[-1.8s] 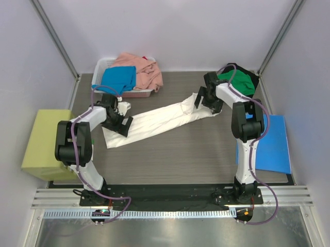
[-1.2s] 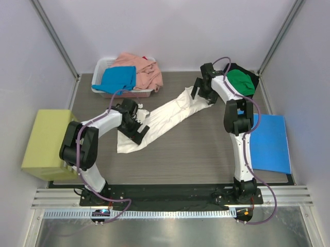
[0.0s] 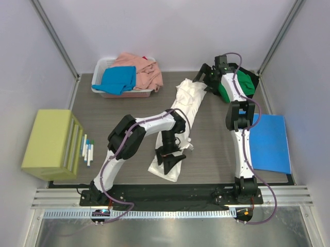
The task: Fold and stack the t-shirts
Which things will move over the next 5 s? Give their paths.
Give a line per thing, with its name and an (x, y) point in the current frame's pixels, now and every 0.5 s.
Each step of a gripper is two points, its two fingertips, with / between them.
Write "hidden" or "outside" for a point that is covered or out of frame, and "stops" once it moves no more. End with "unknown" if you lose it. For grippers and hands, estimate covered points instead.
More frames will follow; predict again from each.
white t-shirt: (179, 128) (177, 130) (175, 132) (174, 133) (175, 126) (177, 121) stops
robot's left gripper: (160, 166)/(167, 174) (170, 133)/(174, 143) (150, 136)/(159, 143) (138, 123)/(148, 130) (136, 127)/(146, 134) (135, 127)/(145, 134) (145, 150)/(153, 159) (153, 155)/(163, 161) (154, 162)/(165, 165) (146, 156)/(158, 162) (117, 126)/(132, 129)
robot's right gripper: (192, 83)/(203, 90) (188, 80)/(199, 88) (174, 86)/(189, 91) (172, 117)/(187, 122) (174, 108)/(187, 115) (174, 110)/(188, 116) (187, 153)/(202, 157) (186, 161)/(200, 164) (179, 163)/(193, 166) (176, 164)/(190, 166) (166, 154)/(183, 144)

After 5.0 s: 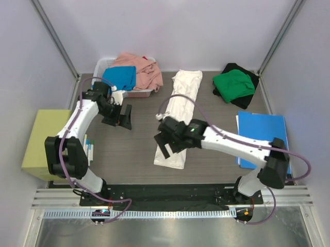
white t-shirt: (179, 120) (179, 120) (179, 120) (179, 120) (179, 120) (179, 120) (179, 120) (179, 120) (180, 123) (180, 127) (181, 129)
robot's left gripper: (117, 126)/(132, 129) (133, 143)/(145, 148) (142, 153)/(154, 158) (146, 158)/(159, 164) (151, 159)/(163, 164) (157, 162)/(164, 165) (159, 163)/(162, 164) (159, 163)/(160, 163) (157, 160)/(157, 160) (157, 166)/(158, 167) (157, 173)/(159, 175)
robot's right gripper: (166, 154)/(183, 144) (178, 158)/(195, 152) (179, 163)/(195, 167) (179, 164)/(191, 169) (178, 160)/(188, 165) (176, 159)/(185, 164) (178, 160)/(184, 164) (181, 162)/(181, 162) (182, 162)/(182, 162) (188, 168)/(188, 168) (190, 172)/(190, 172)

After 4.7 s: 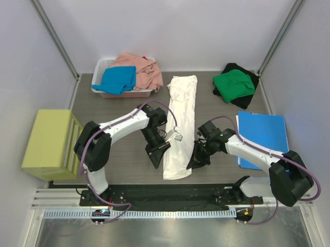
robot's left gripper: (157, 167)/(158, 168) (158, 177)/(162, 180) (161, 155)/(171, 166) (142, 126)/(157, 132) (145, 141)/(154, 153) (162, 163)/(164, 180) (168, 165)/(170, 183) (171, 166)/(173, 182) (174, 171)/(174, 173) (172, 162)/(172, 163) (162, 163)/(162, 163)
robot's right gripper: (188, 169)/(188, 169) (190, 172)/(190, 172) (189, 172)/(190, 172) (188, 165)/(189, 165) (189, 163)/(190, 163) (189, 163)/(190, 163) (188, 163)/(189, 163) (189, 162)/(190, 162) stops

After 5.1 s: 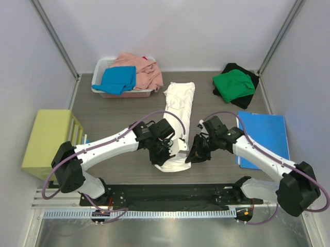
white t-shirt: (177, 128) (176, 125) (176, 118) (176, 117) stops
robot's left gripper: (162, 164)/(162, 164) (162, 154)/(162, 155) (167, 126)/(167, 126) (164, 127)/(164, 127) (165, 120)/(166, 121) (159, 113)/(168, 123) (138, 89)/(150, 97) (138, 120)/(149, 126) (138, 121)/(148, 127) (138, 121)/(148, 128) (138, 124)/(148, 130)
robot's right gripper: (186, 161)/(187, 162) (183, 154)/(183, 155) (186, 130)/(187, 131) (183, 124)/(183, 125) (184, 118)/(184, 118) (183, 112)/(189, 117) (188, 100)/(195, 105) (163, 132)/(171, 135) (159, 126)/(167, 129) (163, 120)/(170, 123) (168, 102)/(174, 105)

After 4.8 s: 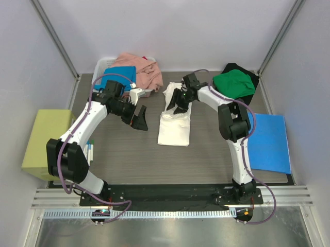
white t-shirt: (176, 115) (176, 115) (176, 115) (176, 115) (176, 115) (176, 112) (176, 111) (177, 110) (179, 108) stops
robot's left gripper: (138, 122)/(148, 129) (138, 125)/(148, 131) (138, 125)/(148, 131) (138, 124)/(148, 130) (138, 124)/(148, 130) (138, 124)/(148, 130) (144, 126)/(153, 133) (160, 130)/(169, 137) (167, 124)/(176, 131) (168, 129)/(177, 136) (168, 129)/(177, 137)
robot's right gripper: (167, 110)/(174, 113) (170, 93)/(176, 97) (163, 115)/(170, 117) (161, 130)/(168, 132) (166, 113)/(172, 116) (170, 107)/(175, 111) (173, 101)/(180, 106) (178, 113)/(182, 118) (178, 108)/(182, 115) (178, 100)/(181, 106) (180, 98)/(184, 105)

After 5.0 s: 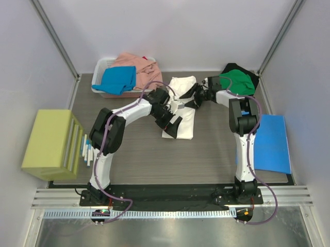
white t-shirt: (180, 108) (180, 108) (181, 108) (181, 108) (180, 109) (180, 110) (172, 121) (173, 130) (175, 133) (176, 137) (179, 141)
robot's left gripper: (168, 130)/(177, 138) (155, 125)/(165, 133) (154, 137)/(165, 143) (153, 133)/(165, 138) (165, 134)/(168, 135) (167, 134)/(167, 134) (160, 146)/(160, 147) (155, 150)/(156, 151) (159, 142)/(164, 146) (133, 118)/(139, 119) (133, 117)/(139, 118)
robot's right gripper: (181, 98)/(184, 105) (189, 104)/(196, 109) (189, 135)/(196, 139) (188, 135)/(194, 139) (189, 136)/(193, 139) (190, 138)/(190, 138) (187, 148)/(187, 148) (190, 148)/(191, 148) (189, 154)/(189, 154) (190, 148)/(190, 148) (179, 137)/(179, 137)

